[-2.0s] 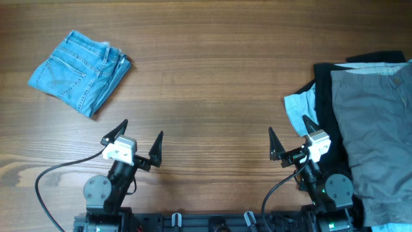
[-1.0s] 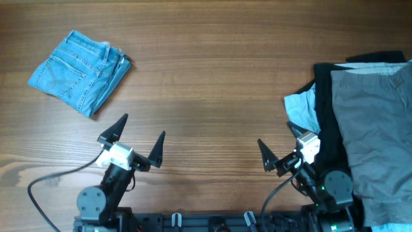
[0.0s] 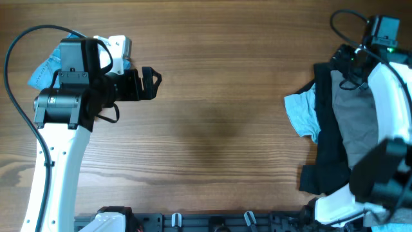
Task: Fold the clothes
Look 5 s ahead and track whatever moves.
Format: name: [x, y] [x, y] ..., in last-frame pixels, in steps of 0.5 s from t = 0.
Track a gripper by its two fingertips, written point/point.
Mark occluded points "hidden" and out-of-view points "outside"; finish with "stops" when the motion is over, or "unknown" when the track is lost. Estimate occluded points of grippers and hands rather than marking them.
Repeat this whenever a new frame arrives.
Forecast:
gray shorts: [381, 139] [384, 141] [336, 123] [214, 106] [214, 106] [215, 106] [180, 93] [166, 87] [162, 84] stops
folded blue denim shorts: [80, 73] [80, 73] [80, 73] [80, 73] [80, 73] [80, 73] [62, 78] [55, 80] stops
robot's left gripper: [127, 78]/[160, 78] [125, 78]/[158, 77] [80, 71]/[114, 65] [54, 81]/[98, 75] [160, 67]/[160, 67] [162, 64]/[162, 64] [108, 50]/[115, 46] [121, 69]/[133, 67] [123, 72]/[136, 70] [122, 73]/[136, 70] [123, 77]/[137, 74]
robot's right gripper: [334, 64]/[355, 77] [335, 86]/[335, 86] [368, 25]/[368, 25] [165, 94]/[193, 84] [287, 39]/[317, 50] [276, 64]/[304, 73] [255, 75]/[273, 78] [241, 96]/[257, 96] [219, 43]/[238, 47] [223, 80]/[236, 82] [194, 47]/[201, 50]

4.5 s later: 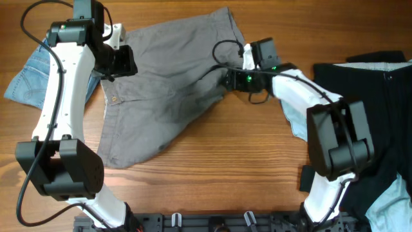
gray shorts: [162, 84] [161, 84] [163, 85] [167, 86] [171, 87] [194, 88] [197, 87] [197, 87] [196, 89] [194, 92] [192, 91]
robot's left gripper: [122, 73]/[136, 70] [123, 77]/[137, 74] [122, 78]/[137, 75] [122, 78]/[137, 76] [120, 80]/[140, 77] [119, 91]/[141, 87] [109, 101]/[129, 95] [142, 165]/[158, 151] [125, 158]/[125, 158] [116, 156]/[116, 156] [116, 152]/[117, 151]
robot's right gripper: [223, 80]/[236, 82] [194, 47]/[201, 50] [209, 69]/[225, 70] [232, 91]/[246, 93] [235, 106]/[235, 106] [291, 105]/[315, 107] [275, 82]/[297, 85] [266, 75]/[286, 80] [269, 81]/[287, 85] [270, 96]/[273, 97] [258, 76]/[259, 76]

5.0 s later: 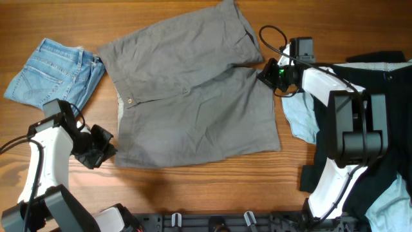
gray shorts: [192, 91] [192, 91] [191, 91] [191, 91] [191, 89] [200, 90] [199, 91] [195, 96] [196, 102] [197, 109] [197, 109]
robot's left gripper: [116, 152]/[117, 151] [116, 157]/[125, 145] [111, 162]/[129, 140] [119, 168]/[127, 153] [117, 151]/[117, 151] [115, 146]/[115, 146] [113, 104]/[113, 104] [105, 134]/[126, 111] [108, 130]/[131, 110] stops
robot's right gripper: [258, 76]/[259, 76] [274, 118]/[287, 126] [266, 142]/[267, 142] [263, 142]/[264, 143] [280, 133]/[280, 134] [308, 70]/[309, 71] [269, 33]/[273, 36] [265, 60]/[282, 69] [254, 108]/[255, 108] [261, 92]/[277, 96] [253, 99]/[272, 103]

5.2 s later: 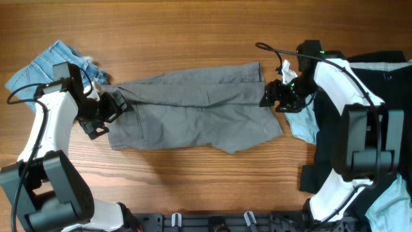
gray shorts: [197, 109] [198, 109] [201, 109] [207, 108] [207, 108] [207, 107] [207, 106] [207, 106] [207, 106] [203, 108] [192, 112]
robot's left gripper: [110, 129]/[132, 109] [111, 130]/[133, 110] [111, 130]/[133, 110] [120, 122]/[124, 119] [129, 118]/[133, 115] [171, 97]/[171, 97] [172, 66]/[173, 65] [215, 76]/[215, 76] [129, 95]/[146, 89] [121, 132]/[144, 119] [144, 117]/[144, 116]
robot's right gripper: [260, 105]/[275, 110] [244, 99]/[258, 105] [267, 70]/[268, 70] [275, 97]/[275, 97] [259, 46]/[260, 46] [247, 118]/[249, 118] [251, 128]/[255, 129] [252, 128]/[255, 129] [251, 112]/[254, 113] [256, 118]/[259, 119] [255, 118]/[256, 119]

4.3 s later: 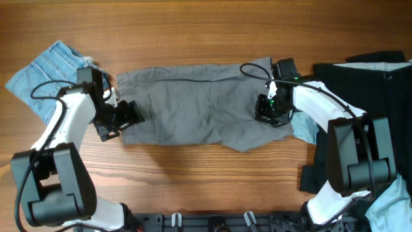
gray shorts: [207, 106] [196, 111] [185, 115] [187, 121] [193, 123] [193, 123] [196, 125] [196, 125] [232, 95] [224, 89] [219, 84]
robot's left gripper: [121, 133]/[144, 120] [136, 114]/[144, 109] [109, 105]/[110, 105] [163, 95]/[163, 95] [199, 125]/[225, 125] [139, 85]/[139, 85] [169, 120]/[169, 120] [164, 135]/[179, 130] [179, 126]/[188, 123] [199, 122]/[199, 122] [179, 88]/[194, 70]
robot's right gripper: [256, 118]/[260, 119] [255, 118]/[257, 119] [263, 107]/[265, 108] [260, 106]/[262, 107] [258, 104]/[264, 107] [207, 121]/[208, 120] [227, 140]/[227, 140] [215, 101]/[215, 101] [255, 85]/[257, 86] [261, 86]/[262, 87] [258, 85]/[259, 85]

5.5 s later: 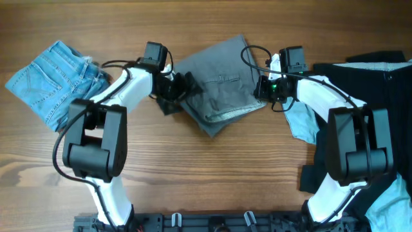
gray shorts: [220, 84] [226, 83] [182, 75] [72, 44] [62, 68] stops
robot's left gripper: [182, 108]/[202, 91] [205, 96]/[213, 90] [170, 73]/[170, 72] [63, 35]/[63, 34] [5, 88]/[8, 70] [72, 92]/[72, 92] [34, 50]/[74, 39] [31, 80]/[84, 78] stops
robot's right gripper: [255, 94]/[255, 94] [255, 95]/[255, 95] [254, 103]/[255, 103] [247, 108]/[247, 108] [246, 108]/[247, 109] [248, 106]/[248, 106] [289, 102]/[302, 96] [290, 114]/[319, 116] [311, 127]/[338, 139] [281, 124]/[315, 118] [287, 119]/[322, 113]

